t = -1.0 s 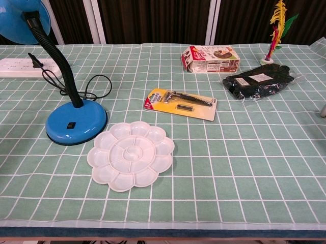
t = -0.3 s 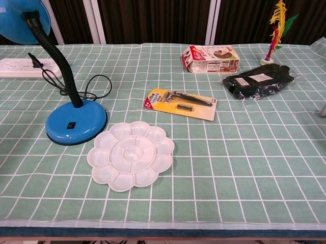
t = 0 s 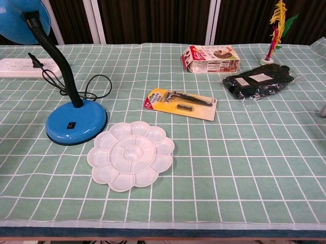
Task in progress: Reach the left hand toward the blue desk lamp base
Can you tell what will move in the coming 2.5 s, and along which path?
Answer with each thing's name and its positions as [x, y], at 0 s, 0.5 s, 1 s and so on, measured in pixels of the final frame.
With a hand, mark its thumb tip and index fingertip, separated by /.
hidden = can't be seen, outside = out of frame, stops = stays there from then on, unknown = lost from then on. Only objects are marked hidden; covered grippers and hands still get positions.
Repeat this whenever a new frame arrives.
left robot hand: outside outside [5, 136]/[46, 101] [27, 149]/[64, 115] [31, 152]/[68, 121] [35, 155]/[71, 127]

